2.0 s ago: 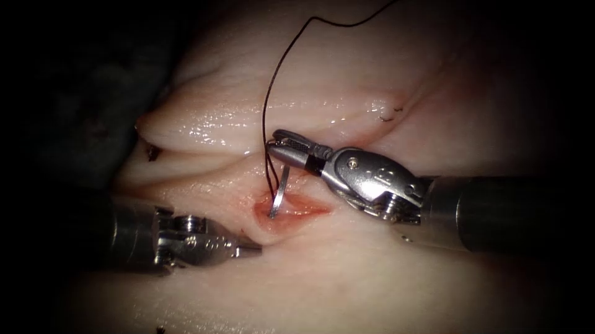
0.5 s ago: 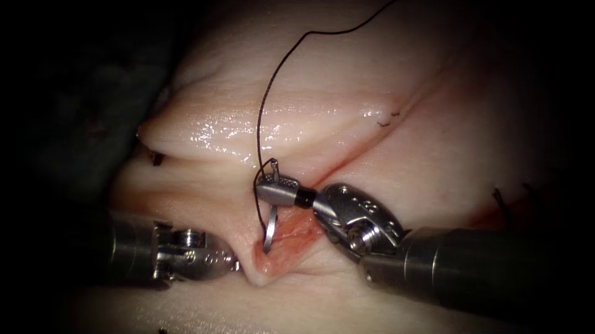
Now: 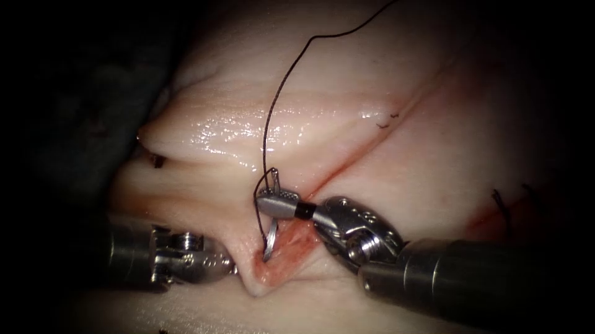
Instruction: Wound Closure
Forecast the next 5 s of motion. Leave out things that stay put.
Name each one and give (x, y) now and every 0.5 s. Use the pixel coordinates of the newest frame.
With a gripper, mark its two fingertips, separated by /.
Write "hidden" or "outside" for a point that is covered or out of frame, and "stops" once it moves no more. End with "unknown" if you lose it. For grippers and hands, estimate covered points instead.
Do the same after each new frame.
curved metal suture needle: (271, 233) (269, 236) (268, 248) (270, 241) (278, 193) (278, 191) (278, 190) (278, 196) (275, 242) (253, 311) (232, 311)
black suture thread: (275, 107) (272, 109) (282, 113) (277, 113) (241, 108) (240, 108) (240, 108) (241, 109) (244, 117) (248, 110) (269, 121)
left gripper: (251, 268)/(251, 274) (249, 269)/(249, 275) (252, 256)/(252, 262) (258, 244)/(258, 251) (269, 237)/(269, 247) (268, 234)/(268, 255) (277, 224)/(277, 250) (286, 223)/(286, 248) (277, 272)/(277, 288) (257, 329)/(254, 333) outside
right gripper: (256, 201)/(260, 191) (251, 209)/(256, 199) (238, 223)/(245, 204) (244, 224)/(253, 199) (292, 196)/(299, 172) (307, 188)/(314, 164) (309, 187)/(316, 163) (307, 189)/(312, 164) (308, 192)/(313, 166) (307, 203)/(313, 178) (284, 218)/(289, 199)

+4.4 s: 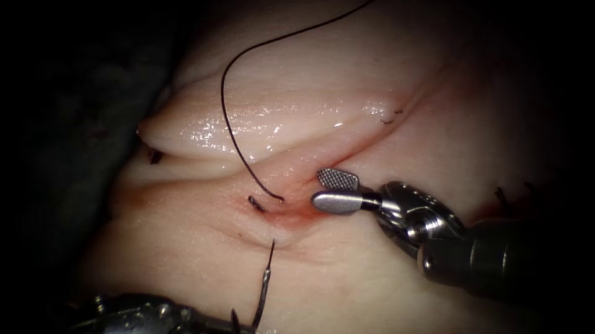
curved metal suture needle: (258, 311) (236, 311) (215, 312) (189, 306) (156, 290) (119, 257) (84, 183) (88, 162) (89, 155) (73, 143) (57, 131)
black suture thread: (244, 108) (265, 119) (286, 130) (297, 148) (293, 178) (277, 203) (273, 190) (273, 190) (272, 196) (268, 204) (264, 212)
left gripper: (257, 329)/(254, 333) outside outside outside outside outside (83, 227)/(91, 241) (91, 203)/(99, 219) (95, 193)/(103, 210) (88, 177)/(97, 194) (81, 160)/(92, 177)
right gripper: (311, 200)/(318, 174) (289, 215)/(294, 195) (266, 229)/(269, 215) (247, 254)/(249, 244) (233, 294)/(236, 285) (205, 332)/(211, 315) (252, 311)/(266, 248) (247, 258)/(264, 210) (246, 249)/(250, 237) (247, 260)/(255, 233) (249, 271)/(261, 229)

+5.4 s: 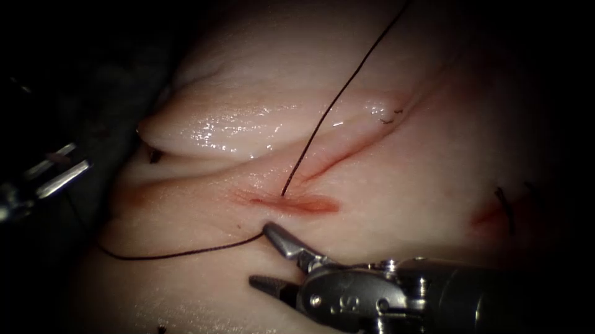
curved metal suture needle: (45, 121) (74, 129) (100, 136) (111, 139) (113, 140) (115, 140) (117, 141) (119, 143) stops
black suture thread: (260, 218) (264, 231) (266, 248) (259, 274) (255, 274) (251, 274) (242, 271) (232, 269) stops
left gripper: (75, 147)/(87, 164) (102, 153)/(113, 170) (126, 159)/(137, 176) (138, 164)/(149, 180) (141, 165)/(151, 181) (143, 165)/(152, 182) (145, 167)/(154, 183) (147, 168)/(156, 185) stops
right gripper: (250, 280)/(265, 225) (247, 289)/(256, 259) (244, 296)/(249, 286) outside outside (259, 238)/(264, 226) (244, 286)/(250, 278) (230, 333)/(235, 329) (236, 323)/(241, 316) (243, 311)/(248, 302) (249, 300)/(254, 289)

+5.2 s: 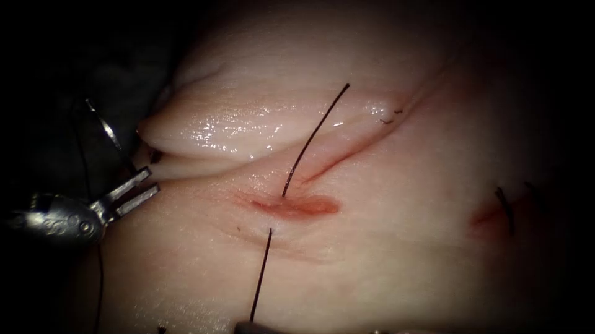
curved metal suture needle: (121, 146) (122, 147) (183, 175) (200, 179) (218, 183) (183, 186) (175, 193) (174, 195) (173, 197) stops
black suture thread: (223, 271) (203, 271) (209, 260) (199, 256) (188, 251) (181, 250) (178, 249) (178, 249) (178, 244) (178, 239) (178, 234)
left gripper: (150, 171)/(158, 187) (151, 172)/(159, 189) (216, 200)/(224, 218) (233, 203)/(240, 219) (250, 205)/(255, 221) (213, 208)/(219, 223) (207, 215)/(211, 229) (205, 218)/(210, 232) (205, 220)/(210, 234) stops
right gripper: (235, 332)/(241, 324) outside (284, 333)/(305, 312) (321, 302)/(346, 262) (358, 271)/(387, 212) (311, 177)/(349, 133) (271, 170)/(303, 134) (271, 151)/(278, 143) (272, 137)/(279, 129) (273, 123)/(280, 116) (274, 111)/(281, 104)

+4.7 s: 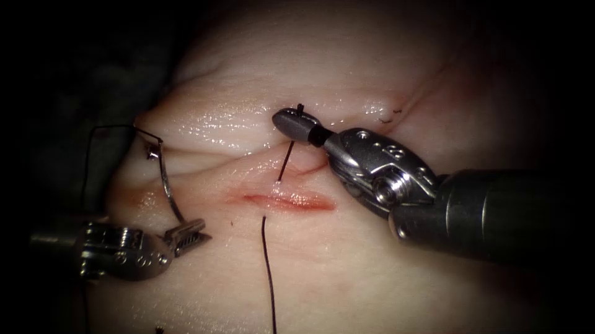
black suture thread: (178, 237) (178, 233) (177, 236) (175, 237) (174, 237) (174, 237) (174, 237) (173, 237) (167, 239) (166, 239) (173, 243)
left gripper: (204, 223)/(209, 237) (202, 224)/(208, 239) (186, 210)/(193, 276) (206, 238)/(216, 299) (235, 275)/(247, 317) (259, 292)/(266, 333) (274, 293)/(279, 333) outside (267, 281)/(269, 292) (265, 277)/(267, 289) (260, 271)/(265, 303)
right gripper: (273, 118)/(280, 110) (275, 107)/(281, 100) (280, 111)/(311, 83) (329, 122)/(364, 85) (375, 133)/(409, 94) (372, 144)/(404, 106) (359, 154)/(391, 114) (353, 168)/(380, 133) (328, 228)/(331, 217) (272, 238)/(283, 186) (274, 226)/(284, 181)

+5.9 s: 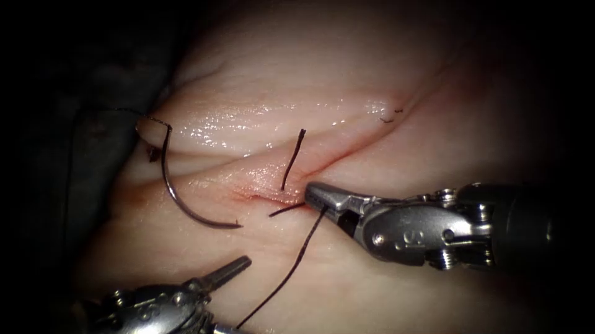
black suture thread: (191, 250) (200, 250) (200, 250) (200, 250) (193, 249) (181, 246) (187, 253) (192, 260) (202, 260) (205, 262) (210, 262)
left gripper: (249, 260)/(260, 333) (247, 280)/(248, 333) (235, 288)/(237, 324) (223, 296)/(226, 313) (194, 280)/(198, 291) (154, 248)/(159, 260) (177, 258)/(182, 271) (199, 269)/(205, 282) (220, 269)/(226, 283) (229, 272)/(234, 286) (239, 269)/(244, 284)
right gripper: (305, 195)/(309, 184) (324, 183)/(328, 173) (325, 184)/(330, 173) (327, 184)/(331, 174) (317, 214)/(328, 186) (300, 263)/(323, 204) (296, 275)/(321, 213) (292, 287)/(319, 223) (295, 300)/(318, 238) (271, 289)/(283, 234) (284, 254)/(291, 239)

